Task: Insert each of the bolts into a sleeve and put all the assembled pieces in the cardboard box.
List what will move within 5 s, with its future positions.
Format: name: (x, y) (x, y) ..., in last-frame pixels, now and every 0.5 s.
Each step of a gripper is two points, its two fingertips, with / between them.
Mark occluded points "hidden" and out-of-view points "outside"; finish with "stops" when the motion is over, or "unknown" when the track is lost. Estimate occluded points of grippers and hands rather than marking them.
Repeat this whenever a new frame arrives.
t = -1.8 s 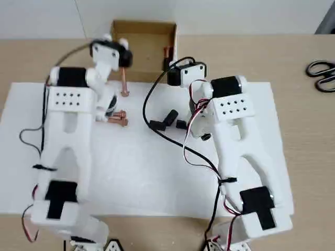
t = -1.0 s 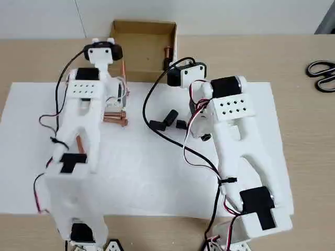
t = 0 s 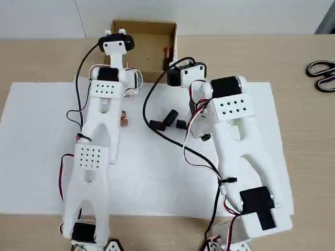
copper bolt: (124, 78) (124, 76) (108, 55) (105, 78) (99, 125) (111, 144) (114, 136) (118, 134) (120, 143) (122, 152) (122, 152)
black sleeve: (204, 134) (204, 134) (210, 133) (216, 133) (215, 133) (215, 133) (215, 133) (215, 133) (215, 133) (217, 133) (226, 133)
left gripper: (120, 84)/(129, 84) (120, 81)/(127, 81) (105, 61)/(113, 61) (100, 83)/(108, 84) (94, 130)/(103, 132) (106, 147)/(115, 150) (108, 137)/(114, 143) (111, 132)/(114, 140) (111, 140)/(113, 149) (102, 121)/(110, 136) (91, 112)/(111, 115)
right gripper: (197, 136)/(209, 131) (197, 136)/(209, 131) (204, 135)/(216, 131) (209, 135)/(221, 131) (208, 135)/(221, 131) (208, 135)/(221, 131) (208, 135)/(221, 131) (208, 135)/(221, 131) (208, 135)/(221, 131) (210, 135)/(223, 131) (219, 134)/(231, 132)

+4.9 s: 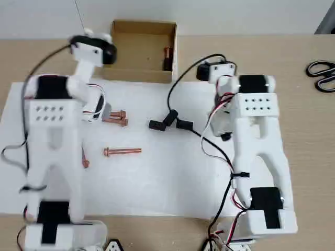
copper bolt: (122, 152) (122, 152) (122, 152) (122, 152) (122, 152) (118, 151) (113, 149) (108, 148) (109, 152) (111, 156) (109, 151)
left gripper: (89, 109)/(108, 115) (99, 122)/(120, 116) (108, 135)/(132, 117) (107, 144)/(131, 125) (106, 153)/(130, 134) (106, 151)/(126, 138) (106, 146)/(120, 140) (105, 142)/(115, 143) (107, 144)/(115, 146) (109, 147)/(117, 149) (107, 142)/(115, 145)

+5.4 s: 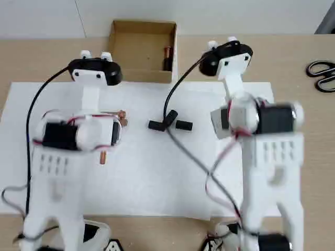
copper bolt: (105, 142) (113, 123) (131, 110) (156, 105) (173, 111) (175, 115) (178, 117) (177, 118) (178, 124) (178, 130) (178, 135)
black sleeve: hidden (214, 130) (203, 134) (193, 138) (185, 142) (183, 143) (183, 144) (183, 144) (183, 145) stops
left gripper: (101, 134)/(110, 135) (108, 113)/(119, 113) (124, 99)/(136, 97) (149, 93)/(160, 91) (164, 99)/(175, 97) (166, 103)/(178, 101) (169, 105)/(181, 104) (168, 106)/(180, 106) (168, 112)/(180, 112) (168, 119)/(180, 119) (169, 125)/(180, 125)
right gripper: (219, 127)/(231, 123) (208, 135)/(220, 130) (197, 138)/(209, 133) (186, 142)/(199, 136) (179, 146)/(191, 140) (177, 147)/(189, 141) (177, 148)/(189, 142) (177, 148)/(189, 142) (177, 149)/(189, 143) stops

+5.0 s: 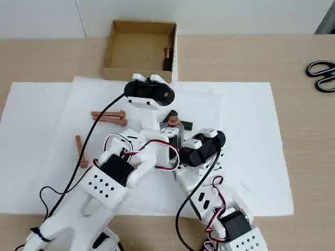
copper bolt: (178, 135) (178, 139) (180, 144) (182, 146) (190, 134) hidden hidden hidden hidden hidden hidden
black sleeve: (183, 147) (183, 148) (183, 148) (182, 147) (190, 134) (181, 87) hidden hidden hidden hidden hidden
left gripper: (169, 125)/(180, 125) (168, 129)/(180, 129) (159, 136)/(179, 136) (116, 132)/(143, 132) (78, 130)/(105, 128) (68, 134)/(96, 132) (68, 136)/(96, 133) stops
right gripper: (176, 151)/(189, 145) (176, 152)/(189, 145) (176, 152)/(189, 145) (176, 150)/(189, 144) (183, 137)/(196, 132) (175, 90)/(187, 85) (155, 52)/(167, 48) (151, 53)/(162, 49) (150, 55)/(164, 50) (157, 65)/(172, 59) (167, 77)/(182, 71)

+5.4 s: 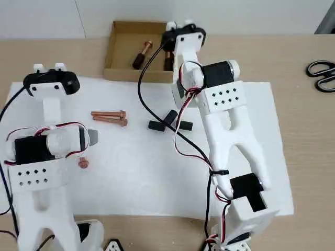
copper bolt: (143, 54) (154, 59) (156, 60) stops
copper bolt: (81, 152) (81, 152) (81, 152) (80, 152) (80, 152) (80, 152) (80, 152) (79, 152) (73, 148) (57, 131) (68, 127)
black sleeve: (139, 61) (151, 65) (154, 66) stops
black sleeve: (184, 125) (184, 125) (184, 125) (184, 126) (185, 127) (194, 124) (200, 129) (202, 130) (202, 130) (206, 129) (217, 127)
left gripper: (69, 138)/(97, 135) (69, 138)/(97, 136) (69, 138)/(97, 137) (69, 139)/(97, 137) (69, 139)/(97, 137) (68, 142)/(94, 140) (66, 155)/(85, 152) (70, 155)/(85, 153) (68, 151)/(77, 150) (54, 134)/(62, 134) (64, 127)/(71, 131)
right gripper: (175, 87)/(189, 81) (175, 114)/(190, 107) (177, 128)/(190, 120) (178, 130)/(190, 123) (180, 130)/(190, 123) (189, 127)/(200, 120) (194, 132)/(205, 125) (196, 134)/(207, 127) (196, 134)/(207, 127) (200, 132)/(211, 126) (215, 128)/(227, 123)

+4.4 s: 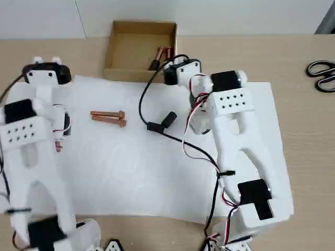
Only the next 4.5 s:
copper bolt: (57, 133) (61, 125) (97, 132) (105, 148) (109, 144) (109, 140) stops
black sleeve: (203, 129) (217, 127) hidden hidden hidden hidden hidden hidden hidden hidden
left gripper: (53, 136)/(62, 135) (57, 126)/(64, 130) (92, 131)/(96, 138) (102, 145)/(103, 152) (105, 141)/(106, 148) (97, 135)/(101, 143) (87, 130)/(94, 140) (55, 133)/(65, 129) (72, 132)/(86, 123) (86, 136)/(98, 128)
right gripper: (197, 132)/(208, 126) (211, 130)/(223, 124) (231, 123)/(243, 119) (242, 121)/(255, 119) stops

